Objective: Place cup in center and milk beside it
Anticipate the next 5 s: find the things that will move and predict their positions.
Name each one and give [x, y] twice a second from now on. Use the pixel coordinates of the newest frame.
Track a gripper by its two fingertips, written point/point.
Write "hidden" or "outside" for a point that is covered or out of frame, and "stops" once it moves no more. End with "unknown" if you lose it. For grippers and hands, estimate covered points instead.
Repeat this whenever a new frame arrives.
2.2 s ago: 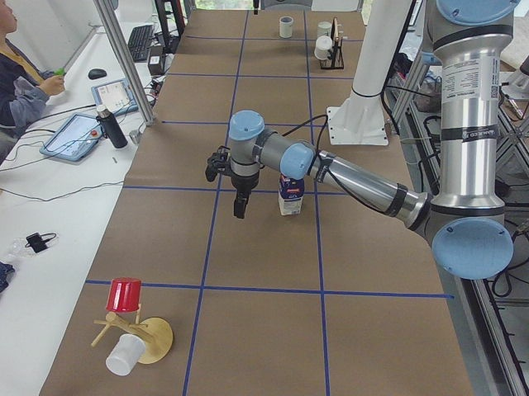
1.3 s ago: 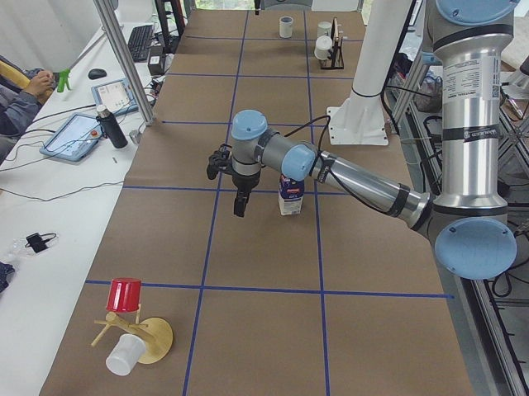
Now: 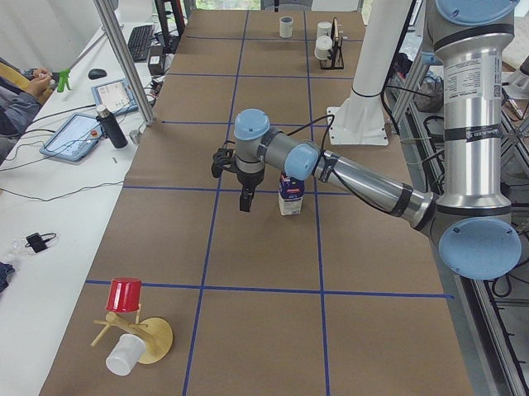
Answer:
white mug: [286, 27] [286, 27] [286, 27] [286, 27] [286, 27] [279, 23] [272, 22] [253, 55] [234, 88] [227, 105] [228, 110]
left gripper (near arm): [245, 211]/[247, 206] [245, 210]/[247, 205] [245, 209]/[247, 204] [245, 208]/[247, 204] [245, 210]/[247, 205] [245, 210]/[247, 205] [245, 210]/[247, 206] [245, 211]/[248, 206] [245, 212]/[248, 207] [250, 204]/[253, 199] [259, 191]/[261, 185]
right gripper (far arm): [276, 12]/[277, 9] [279, 15]/[279, 12] [282, 18]/[282, 15] [284, 20]/[284, 17] [284, 20]/[284, 16] [278, 15]/[278, 12] [270, 15]/[271, 12] [252, 47]/[255, 44] [235, 80]/[238, 77] [226, 91]/[232, 88] [224, 87]/[233, 84]

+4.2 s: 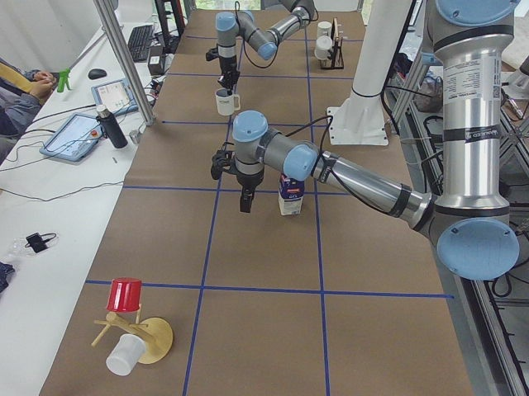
white mug: [226, 102] [227, 107] [229, 112] stops
blue and white milk carton: [290, 192] [290, 192] [290, 192] [290, 192] [290, 192] [290, 192] [288, 188] [281, 178] [264, 160] [232, 131] [231, 123]
left gripper (near arm): [245, 212]/[248, 207] [254, 199]/[256, 193] [263, 185]/[264, 180] [271, 178]/[272, 172] [279, 178]/[279, 172] [286, 178]/[286, 172] [289, 174]/[288, 168] [282, 164]/[281, 158] [264, 145]/[264, 140] [229, 117]/[230, 111] [228, 108]/[229, 103]
right gripper (far arm): [227, 93]/[231, 91] [225, 89]/[233, 86] [223, 85]/[234, 82] [222, 81]/[235, 77] [224, 75]/[237, 71] [225, 70]/[239, 65] [228, 63]/[241, 58] [232, 53]/[243, 49] [240, 42]/[249, 39] [255, 31]/[261, 26] [259, 28]/[264, 23]

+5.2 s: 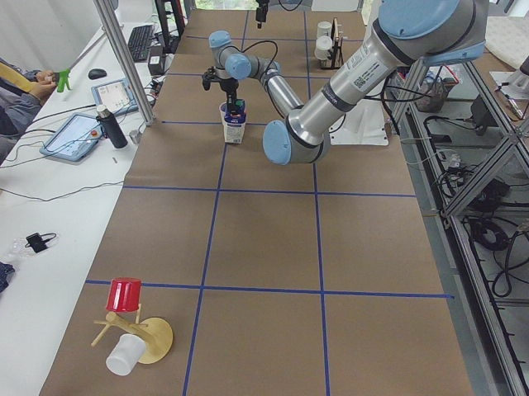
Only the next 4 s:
left gripper (near arm): [232, 107]/[232, 102] [235, 107]/[236, 101] [238, 106]/[239, 100] [239, 127]/[241, 121] [237, 163]/[240, 157] [232, 182]/[235, 177] [226, 203]/[229, 197] [218, 224]/[222, 218] [221, 231]/[225, 225]
right gripper (far arm): [260, 28]/[264, 23] [259, 26]/[263, 21] [259, 25]/[263, 20] [260, 18]/[263, 13] [261, 10]/[264, 6] outside outside outside outside

